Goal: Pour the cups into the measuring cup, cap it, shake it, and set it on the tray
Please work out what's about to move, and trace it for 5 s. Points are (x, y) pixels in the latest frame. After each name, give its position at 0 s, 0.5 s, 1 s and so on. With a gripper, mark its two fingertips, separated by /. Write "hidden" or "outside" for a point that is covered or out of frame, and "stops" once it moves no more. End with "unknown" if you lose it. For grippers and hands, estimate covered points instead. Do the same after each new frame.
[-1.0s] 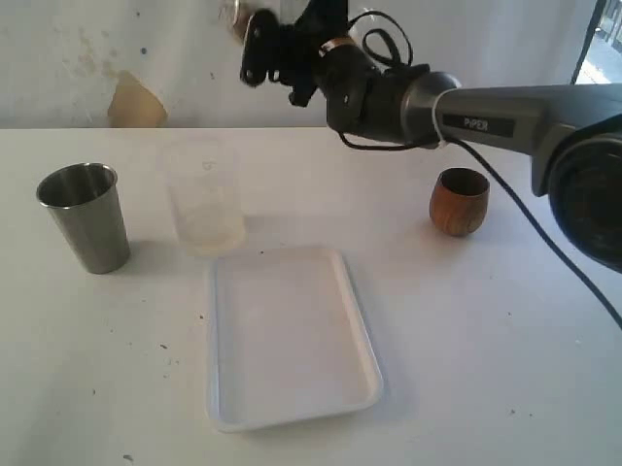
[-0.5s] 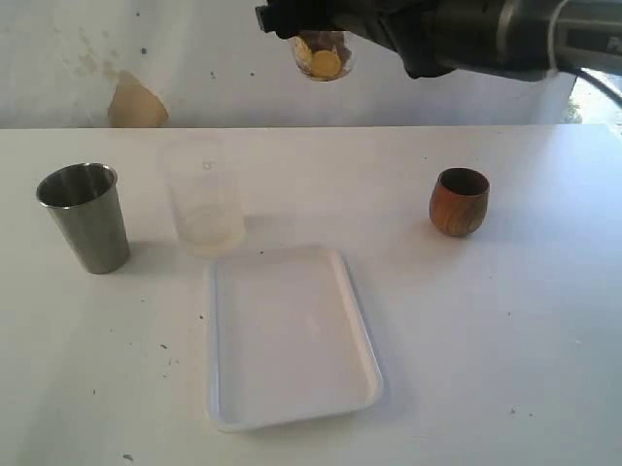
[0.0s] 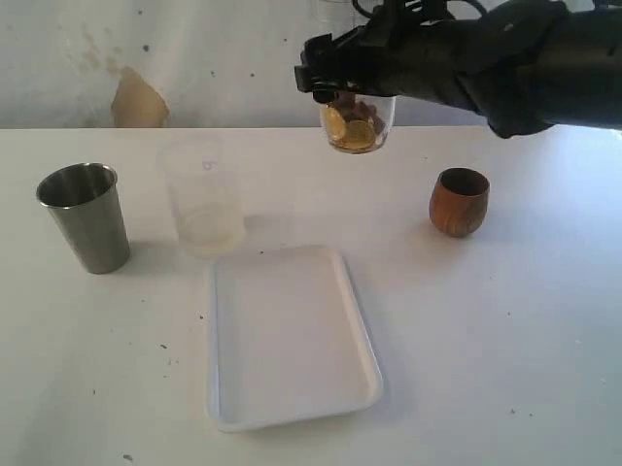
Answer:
clear plastic shaker measuring cup: (353, 61) (349, 77) (331, 132) (311, 188) (300, 227) (295, 241) (291, 247) (291, 252) stops
robot's right gripper: (303, 59)/(376, 40) (313, 108)/(386, 81) (300, 159)/(376, 130) (252, 193)/(325, 164) (260, 261)/(322, 231) (245, 268)/(304, 234) (248, 278)/(306, 239) (244, 287)/(312, 237) (244, 269)/(315, 218) (238, 231)/(314, 179) (280, 97)/(371, 52)

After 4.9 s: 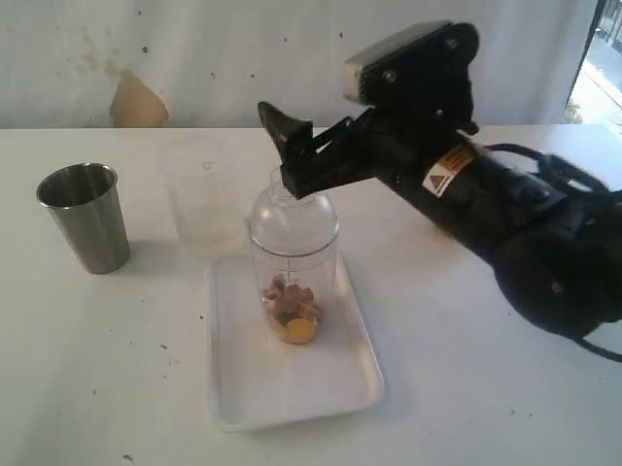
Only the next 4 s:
robot's right gripper: (262, 111)/(358, 64) outside outside outside outside outside outside stops

